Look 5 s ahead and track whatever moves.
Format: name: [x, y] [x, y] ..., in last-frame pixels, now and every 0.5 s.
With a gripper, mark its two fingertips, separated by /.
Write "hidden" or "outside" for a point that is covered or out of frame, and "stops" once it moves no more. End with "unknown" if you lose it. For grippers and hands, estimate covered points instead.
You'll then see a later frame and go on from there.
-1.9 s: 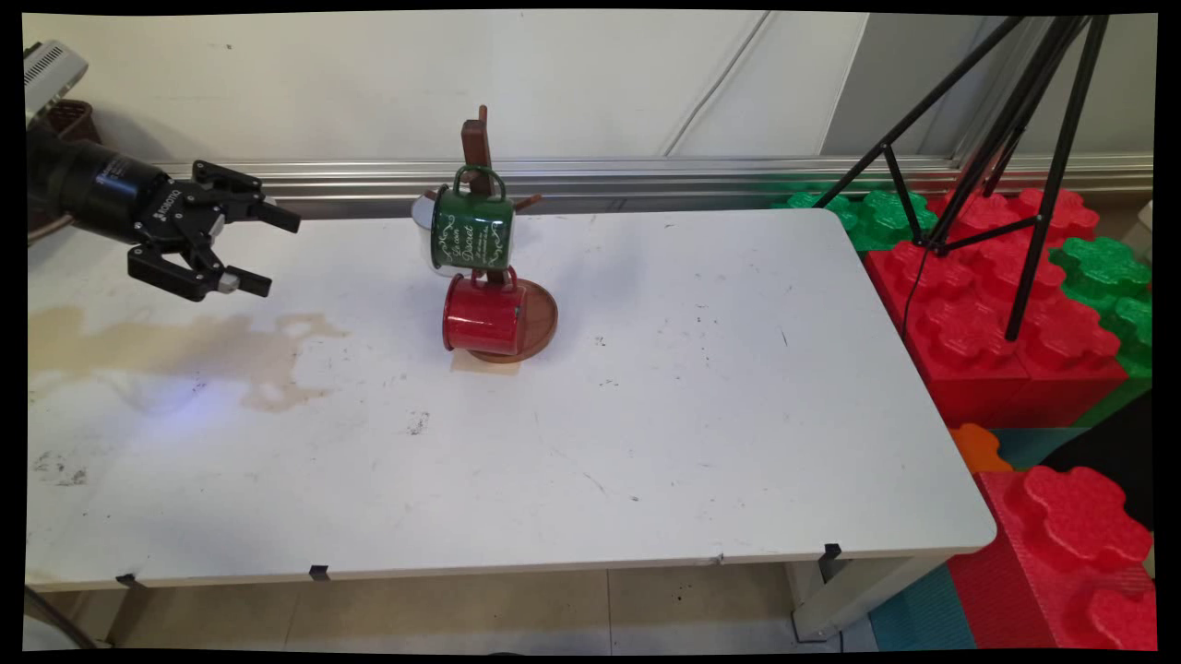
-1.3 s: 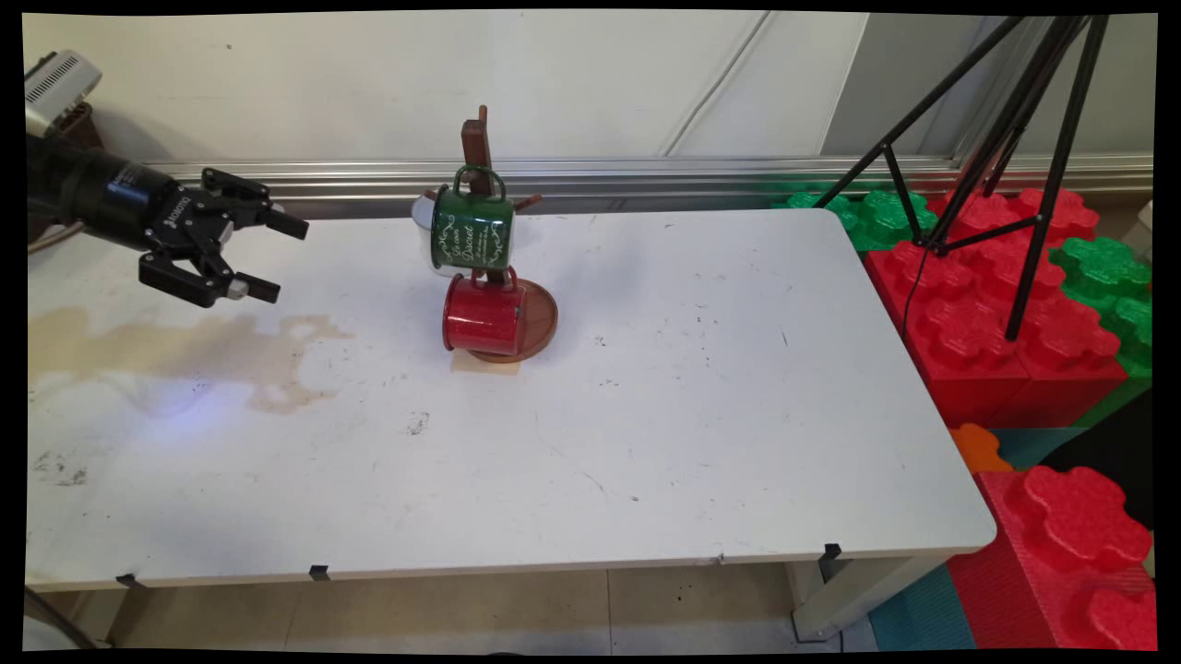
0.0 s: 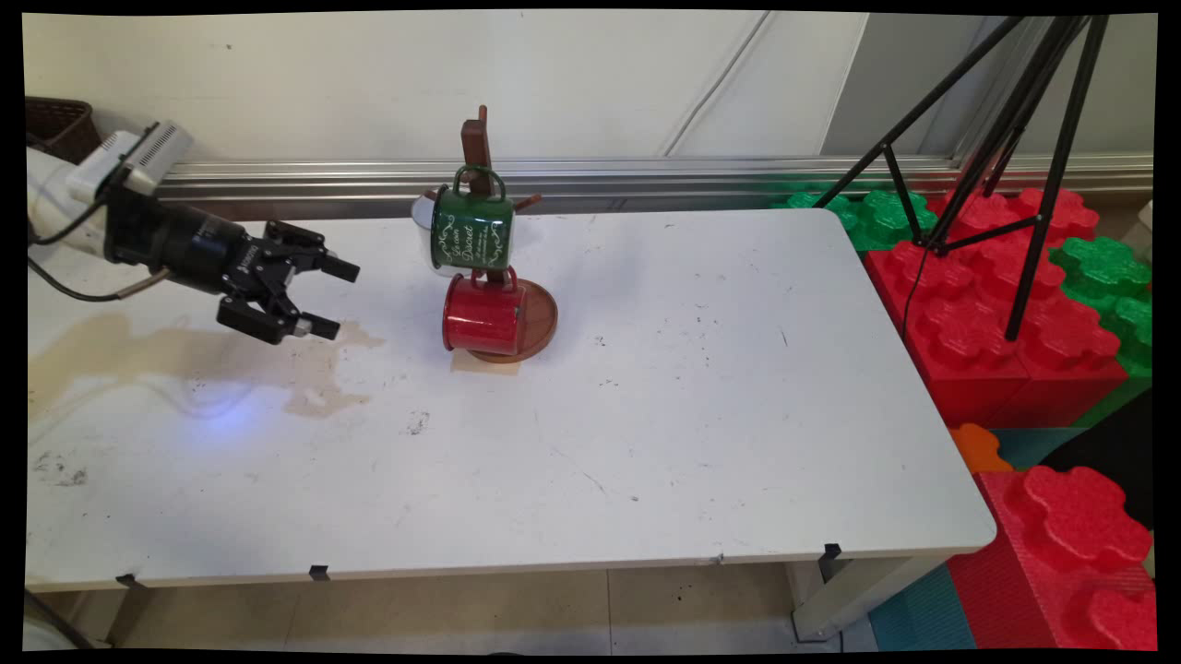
black robot gripper: [356, 275]/[336, 332] [372, 295]/[354, 350] [389, 309]/[374, 364] [410, 311]/[398, 364] [433, 307]/[423, 357] [455, 303]/[447, 350] [467, 303]/[461, 349] [477, 305]/[473, 350] [485, 322]/[483, 343] [487, 332]/[487, 341] [484, 334]/[484, 344]

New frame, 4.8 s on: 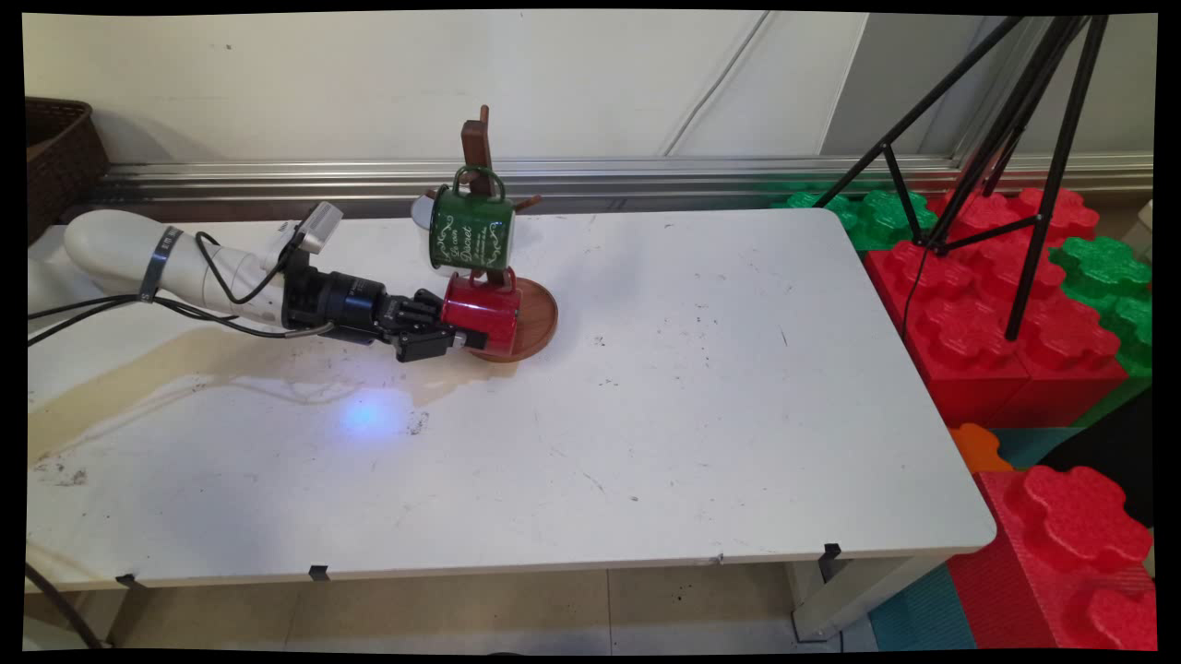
red mug: [480, 314] [476, 315] [463, 325] [446, 338] [423, 348] [381, 344] [341, 337] [306, 334] [284, 333] [276, 333] [273, 345]
black robot gripper: [485, 334]/[485, 343] [481, 335]/[481, 344] [468, 347]/[467, 356] [450, 364]/[448, 373] [425, 377]/[421, 386] [379, 375]/[375, 385] [337, 370]/[332, 379] [301, 368]/[295, 377] [276, 364]/[270, 374] [267, 365]/[261, 374] [263, 375]/[257, 384]

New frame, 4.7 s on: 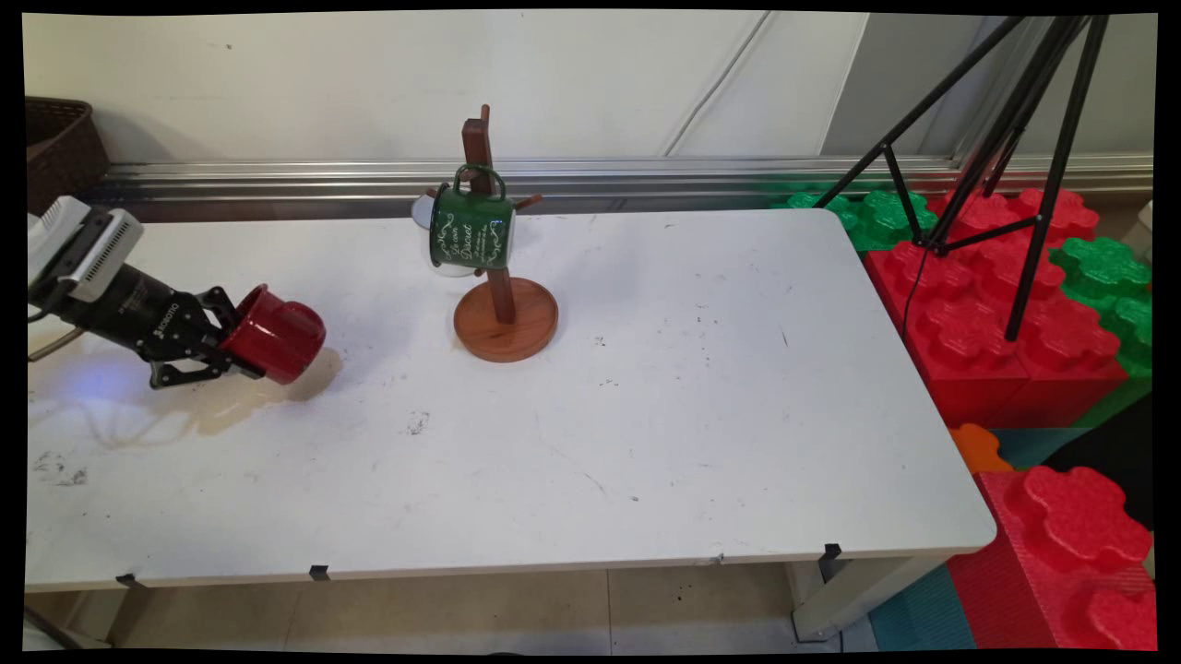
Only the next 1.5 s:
red mug: [275, 334] [271, 350] [267, 367] [264, 378]
black robot gripper: [266, 365]/[260, 374] [262, 380]/[256, 389] [256, 383]/[250, 404] [249, 373]/[245, 413]

